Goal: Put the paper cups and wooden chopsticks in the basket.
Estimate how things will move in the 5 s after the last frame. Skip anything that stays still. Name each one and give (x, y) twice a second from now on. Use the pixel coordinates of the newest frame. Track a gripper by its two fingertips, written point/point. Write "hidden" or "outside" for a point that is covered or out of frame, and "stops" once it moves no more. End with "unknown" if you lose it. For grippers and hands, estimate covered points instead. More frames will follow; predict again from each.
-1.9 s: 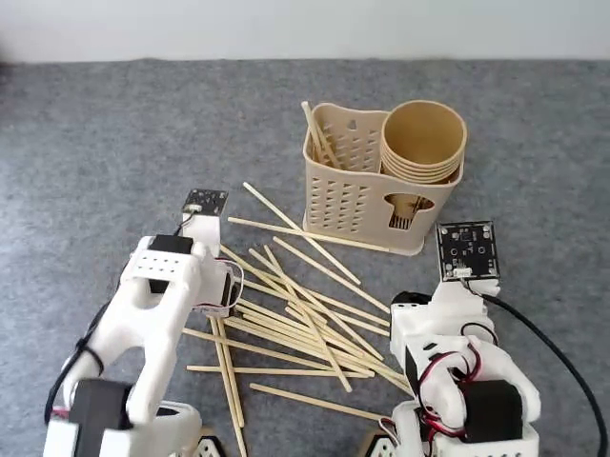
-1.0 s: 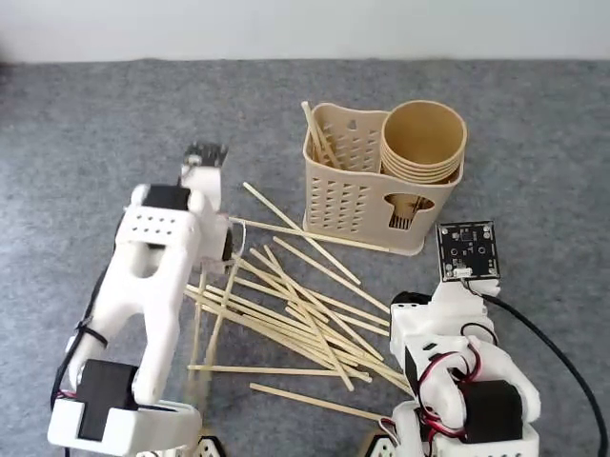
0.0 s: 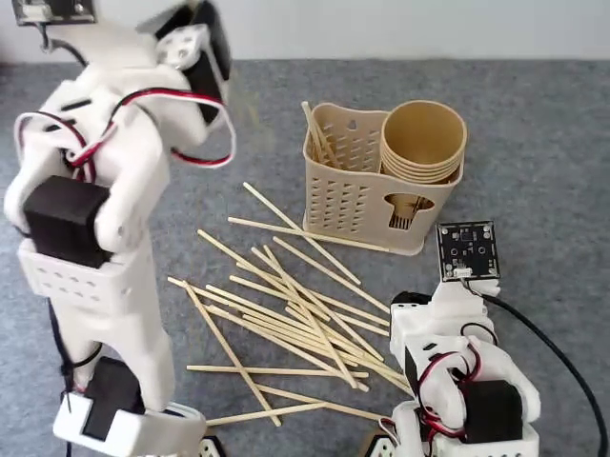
wooden chopstick: (221, 57) (304, 85) (334, 144) (359, 157) (364, 160) stops
wooden chopstick: (263, 276) (263, 276) (263, 276) (263, 276) (263, 276) (263, 276) (263, 276) (265, 274) (269, 270) (273, 268) (274, 273)
wooden chopstick: (313, 293) (313, 293) (313, 293) (313, 293) (313, 293) (313, 293) (313, 293) (313, 293) (313, 291) (307, 288) (282, 278)
wooden chopstick: (287, 348) (287, 348) (287, 348) (287, 348) (287, 348) (287, 348) (287, 348) (286, 346) (285, 344) (282, 341) (273, 335)
left gripper: (189, 8)/(206, 4) (272, 19)/(300, 20) (238, 74)/(284, 74) (89, 139)/(125, 134) (52, 231)/(85, 225) (70, 295)/(103, 289) (91, 324)/(122, 317) (101, 336)/(131, 328) (103, 337)/(134, 330) stops
right gripper: (400, 295)/(425, 297) (400, 295)/(425, 297) (392, 293)/(417, 293) (372, 287)/(397, 284) (323, 288)/(350, 277) (282, 282)/(311, 264) (260, 279)/(292, 259) (253, 277)/(283, 258) (254, 275)/(280, 258) (256, 274)/(277, 260) (259, 271)/(271, 262)

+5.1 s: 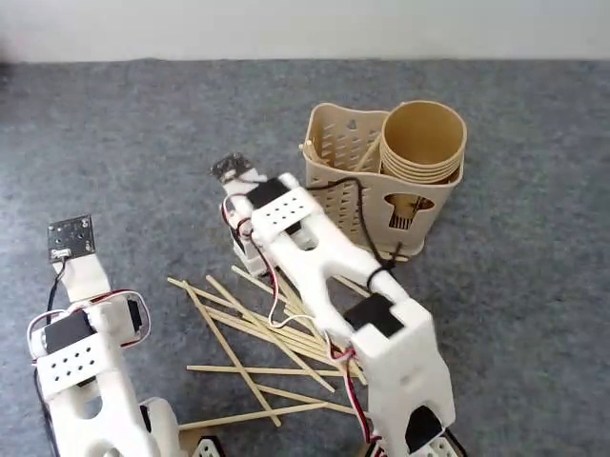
wooden chopstick: (364, 160) hidden hidden hidden hidden (360, 181) (362, 166) (362, 160) stops
wooden chopstick: (274, 274) (286, 221) (297, 168) (334, 88) (338, 99) (343, 110) (333, 148) stops
wooden chopstick: (276, 276) (277, 187) (278, 99) (331, 46) (336, 60) (342, 73) (332, 143) (336, 157) stops
left gripper: (105, 338)/(136, 331) (107, 338)/(138, 332) (108, 339)/(140, 332) (109, 339)/(140, 332) (109, 339)/(140, 332) (109, 339)/(140, 332) (109, 339)/(140, 332) (109, 339)/(141, 333) (122, 328)/(156, 323) (153, 312)/(193, 310) (174, 310)/(218, 308)
right gripper: (259, 270)/(270, 263) (269, 193)/(281, 186) (278, 115)/(293, 109) (323, 37)/(340, 35) (330, 58)/(345, 56) (336, 79)/(350, 78) (336, 85)/(368, 82) (345, 113)/(385, 109) (357, 216)/(396, 212) (370, 279)/(408, 279) (373, 291)/(410, 297)

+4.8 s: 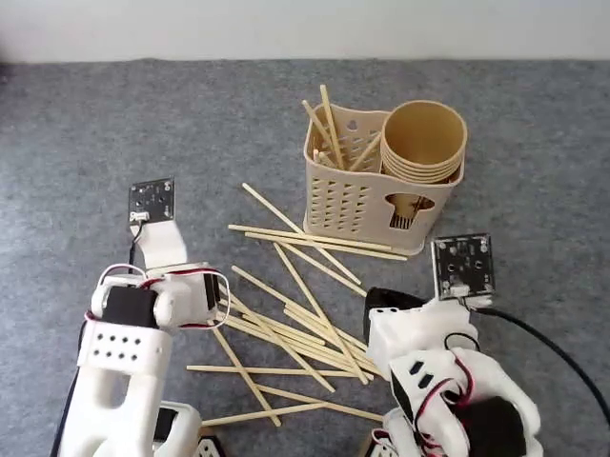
wooden chopstick: (250, 416) (250, 416) (250, 416) (246, 427) (244, 439) (243, 441) (244, 421) stops
wooden chopstick: (232, 352) (232, 352) (232, 352) (230, 355) (220, 364) (214, 366) (212, 351) stops
wooden chopstick: (271, 333) (272, 332) (274, 331) (271, 336) (241, 345) (224, 341) (212, 307) (215, 298) stops
wooden chopstick: (246, 310) (246, 310) (246, 310) (246, 310) (231, 353) (224, 367) (231, 308) (251, 221) (275, 185) (300, 148) (324, 130)
wooden chopstick: (282, 337) (282, 337) (282, 337) (282, 337) (277, 344) (274, 348) stops
wooden chopstick: (288, 345) (288, 345) (288, 345) (288, 345) (285, 355) (284, 361) stops
left gripper: (172, 312)/(213, 312) (178, 307)/(225, 302) (185, 301)/(236, 292) (175, 305)/(219, 293) (188, 303)/(213, 297) (202, 286)/(215, 284) (210, 221)/(223, 219) (220, 136)/(236, 134) (246, 94)/(270, 92) (271, 51)/(304, 50) (273, 14)/(315, 11)

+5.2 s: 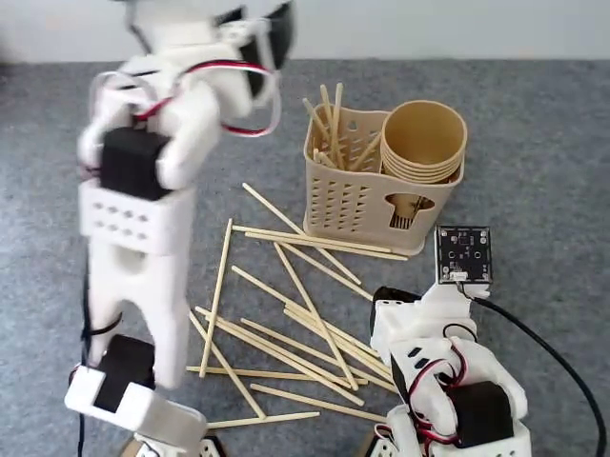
wooden chopstick: (315, 316) (315, 316) (315, 316) (315, 316) (315, 316) (309, 311) (296, 301) (291, 249) (304, 145) (351, 57) (365, 68)
wooden chopstick: (306, 311) (306, 311) (306, 311) (306, 311) (306, 311) (298, 304) (282, 289) stops
wooden chopstick: (351, 352) (351, 352) (351, 352) (351, 352) (351, 352) (342, 347) (325, 339) (296, 320) (259, 328) stops
wooden chopstick: (356, 348) (356, 348) (356, 348) (356, 348) (356, 348) (350, 344) (339, 338) stops
left gripper: (243, 8)/(290, 2) (129, 98)/(169, 90) (82, 195)/(119, 186) (92, 281)/(128, 272) (111, 318)/(146, 309) (117, 326)/(151, 318) stops
right gripper: (381, 289)/(414, 297) (373, 294)/(405, 295) (352, 316)/(383, 307) (322, 337)/(352, 320) (307, 340)/(333, 321) (299, 327)/(319, 312) (289, 302)/(300, 294) (265, 226)/(276, 219) (280, 111)/(295, 103) (347, 23)/(362, 21) (373, 3)/(392, 2)

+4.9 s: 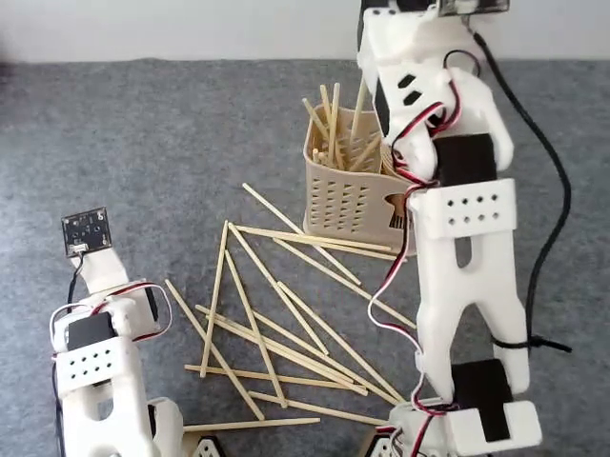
wooden chopstick: (368, 55) (348, 149) stops
wooden chopstick: (214, 299) (214, 299) (214, 299) (214, 299) (214, 299) (214, 299) (214, 299) (214, 299) (209, 284) (218, 202) (229, 100)
wooden chopstick: (256, 328) (256, 328) (256, 328) (256, 328) (256, 328) (256, 328) (246, 332) (236, 335) (203, 319) (217, 240) (241, 136)
left gripper: (118, 328)/(153, 321) (118, 328)/(153, 321) (118, 328)/(153, 321) (118, 328)/(153, 321) (129, 309)/(167, 307) (176, 267)/(213, 268) (192, 267)/(225, 271) (208, 268)/(237, 274) (210, 258)/(223, 260) (212, 194)/(225, 195) (215, 90)/(230, 91)
right gripper: (374, 0)/(389, 0) (367, 19)/(412, 13) (360, 169)/(402, 166) (356, 276)/(395, 270) (376, 324)/(412, 319) (377, 328)/(414, 324) stops

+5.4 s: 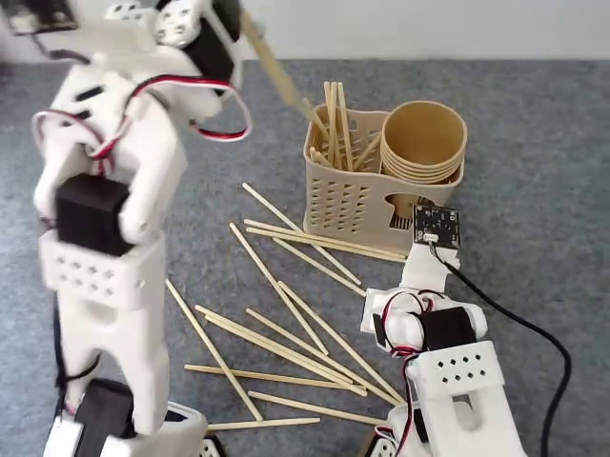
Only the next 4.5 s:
wooden chopstick: (238, 14) (287, 76) (336, 138) (346, 150) stops
wooden chopstick: (262, 48) (301, 98) (339, 149) (347, 159) stops
wooden chopstick: (274, 345) (274, 345) (274, 345) (274, 345) (274, 345) (274, 345) (274, 345) (274, 345) (272, 346) (288, 319)
wooden chopstick: (286, 355) (286, 355) (286, 355) (286, 355) (286, 355) (286, 355) (286, 355) (286, 355) (284, 357) (299, 331)
left gripper: (217, 0)/(234, 0) (241, 11)/(275, 11) (264, 23)/(316, 22) (136, 100)/(185, 90) (82, 220)/(122, 209) (80, 281)/(113, 273) (99, 308)/(131, 301) (96, 318)/(126, 309) stops
right gripper: (377, 328)/(414, 324) (377, 328)/(414, 324) (377, 328)/(414, 324) (377, 328)/(414, 324) (365, 325)/(400, 315) (309, 338)/(336, 318) (253, 350)/(276, 327) (243, 350)/(264, 326) (242, 342)/(256, 327) (267, 307)/(277, 299)

